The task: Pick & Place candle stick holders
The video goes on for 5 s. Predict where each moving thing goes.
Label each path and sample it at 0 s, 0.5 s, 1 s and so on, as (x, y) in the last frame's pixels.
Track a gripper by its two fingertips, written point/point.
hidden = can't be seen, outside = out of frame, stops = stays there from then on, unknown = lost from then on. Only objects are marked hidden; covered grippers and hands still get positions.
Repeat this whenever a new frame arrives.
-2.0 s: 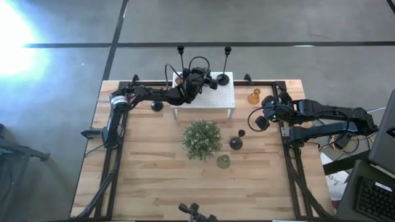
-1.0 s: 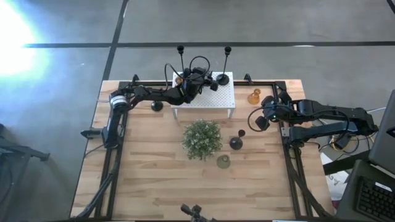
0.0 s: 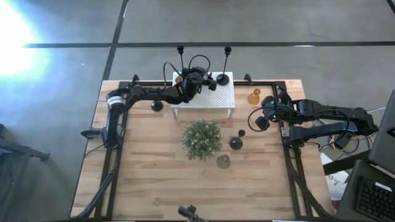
robot's left gripper: (201, 68)/(211, 71) (202, 70)/(212, 74) (200, 69)/(211, 73) (203, 67)/(214, 72) (219, 83)/(226, 93) (192, 97)/(196, 106) (167, 105)/(170, 111) (160, 107)/(163, 114) (157, 105)/(160, 112) (155, 103)/(159, 109) (151, 100)/(157, 105)
robot's right gripper: (261, 107)/(262, 107) (261, 107)/(261, 107) (261, 108)/(262, 108) (262, 109)/(262, 109) (261, 108)/(262, 108) (263, 107)/(263, 106) (256, 100)/(256, 100) (256, 109)/(256, 108) (255, 108)/(256, 108) (257, 105)/(263, 104) (255, 101)/(263, 99)

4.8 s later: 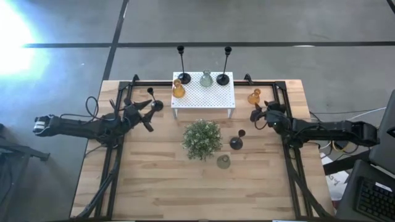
amber glass vase: (254, 97) (254, 96) (254, 96) (253, 95) (252, 93) (251, 91) (251, 88) (244, 87) (233, 88) (228, 89) (227, 89)
robot's right gripper: (255, 103)/(264, 102) (254, 100)/(262, 99) (248, 97)/(257, 95) (247, 94)/(256, 93) (249, 92)/(255, 92) (252, 88)/(255, 87) (254, 83)/(256, 82) (239, 89)/(241, 87) (229, 88)/(230, 85) stops

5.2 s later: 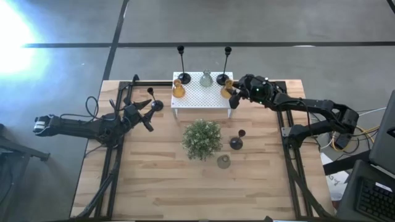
green glass vase: (223, 162) (223, 162) (223, 162) (223, 162) (223, 162) (223, 162) (223, 162) (223, 162) (223, 162) (223, 162) (224, 152)
robot's right gripper: (226, 88)/(229, 84) (227, 86)/(233, 80) (241, 90)/(246, 83) (243, 114)/(244, 107) (246, 135)/(246, 131) (245, 158)/(245, 155) (237, 164)/(239, 160) (224, 166)/(230, 158) (217, 164)/(223, 156) (218, 161)/(221, 157) (224, 158)/(225, 153)

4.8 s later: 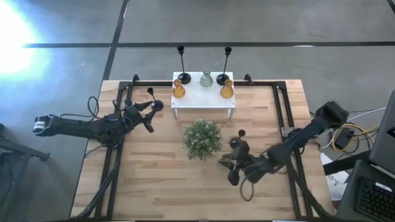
green glass vase: (224, 162) (224, 137) (217, 123) (210, 108) (203, 94) stops
robot's right gripper: (220, 161)/(222, 157) (223, 135)/(225, 130) (205, 108)/(207, 103) (198, 94)/(201, 90) (198, 90)/(200, 87) (199, 92)/(201, 89) (199, 93)/(201, 89) (198, 94)/(200, 90) (199, 95)/(201, 91) (197, 95)/(201, 88) (197, 88)/(200, 80)

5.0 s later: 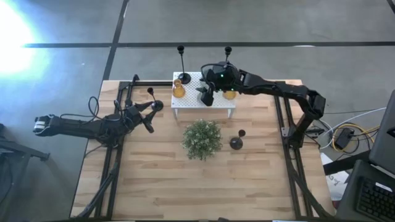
robot's right gripper: (197, 88)/(200, 80) (197, 83)/(200, 75) (204, 75)/(205, 72) (215, 77)/(215, 77) (210, 77)/(210, 77) (211, 76)/(211, 76) (210, 78)/(210, 78) (210, 76)/(210, 76) (210, 78)/(210, 78) (209, 75)/(209, 75) (208, 74)/(208, 74)

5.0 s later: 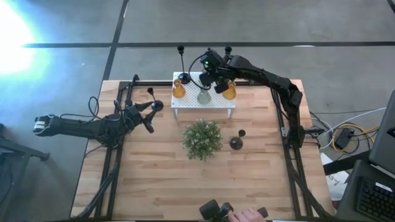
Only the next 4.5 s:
short black candlestick holder: (238, 141) (238, 141) (238, 141) (238, 141) (238, 141) (238, 141) (238, 141) (238, 141) (237, 139) (238, 126)
robot's right gripper: (208, 74)/(208, 74) (211, 74)/(211, 74) (210, 75)/(210, 75) (225, 102)/(225, 102) (246, 144)/(246, 144) (246, 150)/(247, 149) (238, 146)/(245, 141) (236, 139)/(243, 135) (237, 136)/(237, 135) (238, 120)/(238, 120)

